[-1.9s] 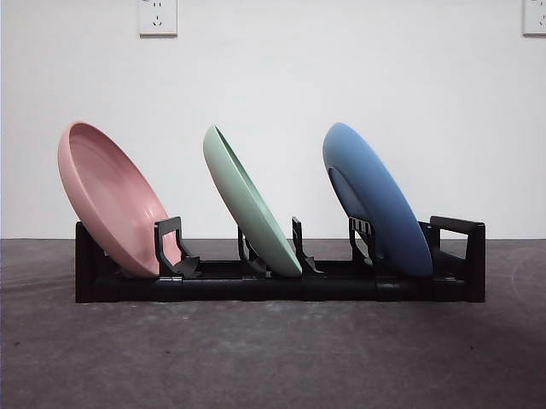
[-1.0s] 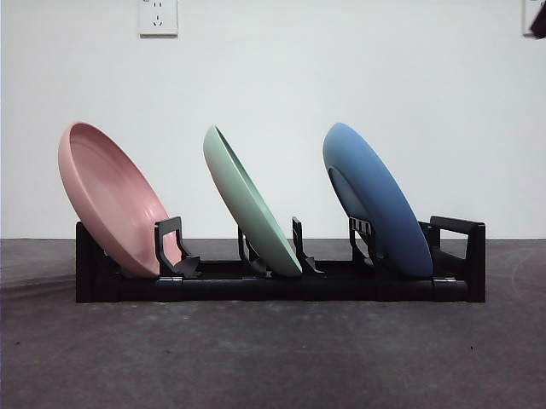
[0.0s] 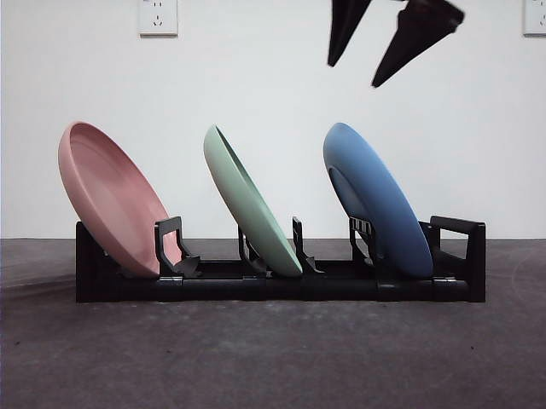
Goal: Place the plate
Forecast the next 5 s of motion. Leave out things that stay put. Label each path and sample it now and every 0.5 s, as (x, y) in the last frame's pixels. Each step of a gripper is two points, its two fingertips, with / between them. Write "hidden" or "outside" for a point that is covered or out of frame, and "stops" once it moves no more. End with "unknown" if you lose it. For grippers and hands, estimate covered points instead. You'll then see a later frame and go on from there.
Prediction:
blue plate: (378, 200) (375, 198) (370, 145) (370, 51) (425, 45) (290, 208) (292, 323) (276, 335) (266, 343) stops
left gripper: outside outside outside (0, 90)/(4, 76) (0, 91)/(5, 77) (0, 91)/(5, 77) (0, 91)/(5, 77) (0, 91)/(5, 77) (0, 63)/(21, 50) (34, 90)/(75, 80) (61, 130)/(88, 130)
right gripper: (330, 66)/(375, 86) (328, 109)/(352, 115) (326, 136)/(338, 134) outside outside (310, 206)/(327, 191) (286, 356)/(299, 338) (221, 226)/(256, 224) (302, 95)/(341, 107) (435, 31)/(466, 51) (444, 26)/(475, 46)

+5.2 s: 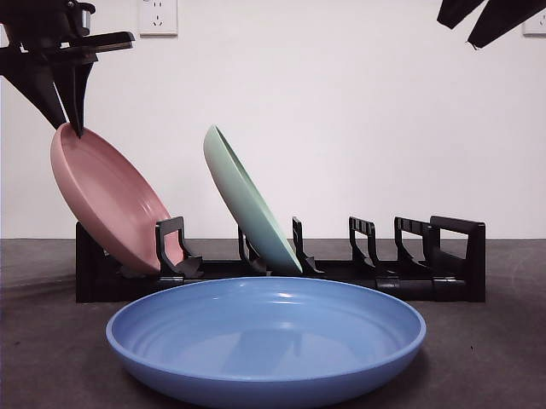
pink plate: (116, 199) (113, 119) (75, 74) (48, 76) (46, 126) (87, 207) (168, 237) (255, 312) (260, 323) stops
left gripper: (64, 132)/(80, 138) (45, 68)/(57, 76) (8, 15)/(15, 21) outside outside outside (21, 216)/(38, 210) (108, 285)/(126, 285) (64, 242)/(127, 217) outside outside
right gripper: (444, 26)/(475, 46) (445, 26)/(476, 47) (456, 32)/(485, 52) (462, 35)/(491, 55) (462, 35)/(491, 55) (462, 35)/(491, 55) (459, 34)/(489, 53) (447, 28)/(479, 48) (445, 26)/(478, 48) (334, 27)/(374, 53) (220, 72)/(264, 94)

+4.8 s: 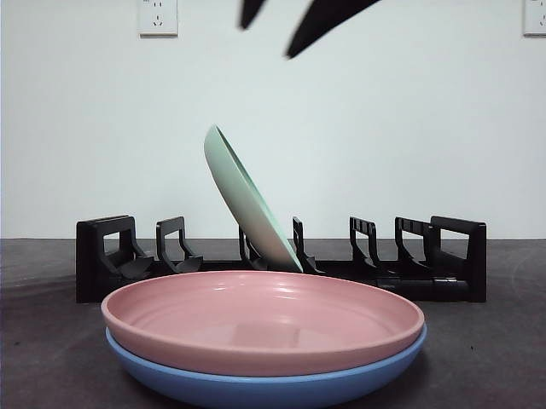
green plate: (252, 202) (252, 202) (249, 196) (239, 88) (262, 16) (333, 55) (309, 188) (279, 270) (265, 307) stops
right gripper: (243, 28)/(289, 57) (193, 124)/(234, 138) (202, 145)/(215, 140) outside outside outside (282, 210)/(294, 193) (251, 260)/(264, 237) (226, 245)/(241, 229) (397, 102)/(417, 102) (467, 87)/(473, 89)

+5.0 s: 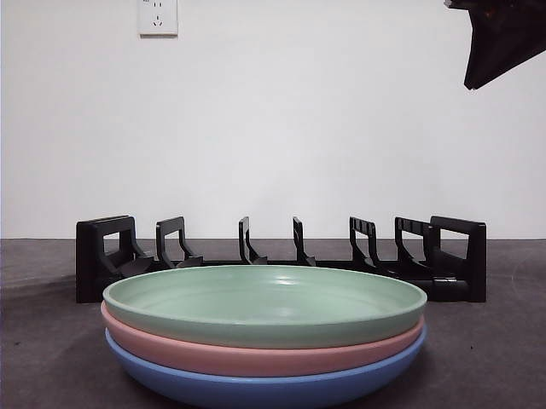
right gripper: (467, 87)/(473, 89) (462, 87)/(467, 89) (462, 87)/(467, 89) (462, 87)/(467, 89) (472, 76)/(478, 78) outside outside outside outside outside outside

